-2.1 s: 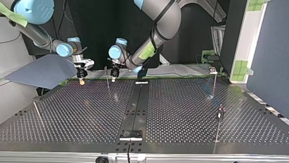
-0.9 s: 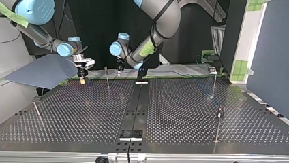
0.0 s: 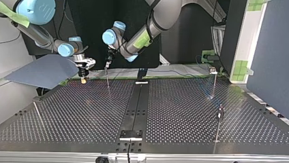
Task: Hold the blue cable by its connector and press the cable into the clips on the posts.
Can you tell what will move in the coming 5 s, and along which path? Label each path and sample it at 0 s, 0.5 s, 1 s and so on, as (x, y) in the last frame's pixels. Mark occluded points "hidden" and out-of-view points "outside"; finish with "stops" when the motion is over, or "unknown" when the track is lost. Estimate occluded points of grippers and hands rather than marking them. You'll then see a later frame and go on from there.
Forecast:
blue cable: (163, 71) (163, 71) (163, 71) (163, 71) (163, 71) (163, 71) (163, 69) (163, 66) stops
robot's left gripper: (109, 65) (108, 64) (108, 64) (110, 64) (110, 64) (111, 64) (114, 63) (114, 62) (115, 61) (120, 54) (119, 50)
robot's right gripper: (86, 80) (85, 80) (86, 80) (86, 80) (86, 80) (86, 80) (87, 75) (88, 67) (89, 61) (87, 62) (86, 63)

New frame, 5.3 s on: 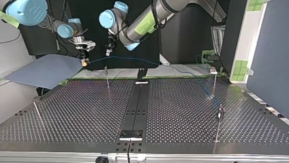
robot's left gripper: (110, 53) (107, 61) (112, 71) (113, 70) (107, 71) (112, 68) (113, 61) (111, 57) (114, 53) (120, 50) (122, 45)

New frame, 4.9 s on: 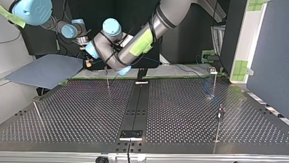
robot's left gripper: (122, 46) (123, 43) (121, 49) (120, 48) (117, 53) (117, 51) (116, 52) (116, 53) (119, 52) stops

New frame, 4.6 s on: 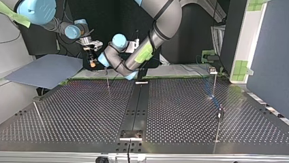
robot's left gripper: (121, 51) (120, 53) (119, 55) (120, 54) (120, 56) (120, 57) (121, 56) (123, 54) (126, 54) (129, 53) (129, 57)

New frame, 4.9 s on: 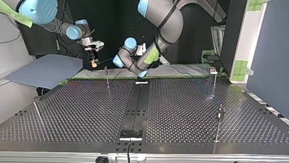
blue cable: (165, 65) (165, 65) (165, 65) (165, 65) (165, 66) (165, 68) (163, 66) (161, 63) (159, 67) (159, 68) (159, 71)
robot's left gripper: (129, 57) (128, 57) (127, 59) (127, 58) (126, 60) (125, 65) (121, 64) (117, 63) (113, 70) stops
robot's right gripper: (96, 64) (96, 64) (96, 64) (96, 64) (95, 64) (93, 66) (89, 68) (83, 70) stops

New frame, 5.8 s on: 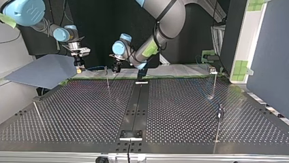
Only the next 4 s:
blue cable: (159, 75) (159, 75) (159, 76) (159, 76) (159, 76) (159, 74) (158, 79) (156, 80) (155, 81)
robot's left gripper: (114, 75) (113, 76) (114, 78) (115, 74) (114, 76) (117, 73) (118, 77) (119, 82) (119, 84)
robot's right gripper: (82, 71) (82, 71) (82, 71) (83, 71) (83, 71) (82, 73) (82, 75) (79, 79) (78, 82)

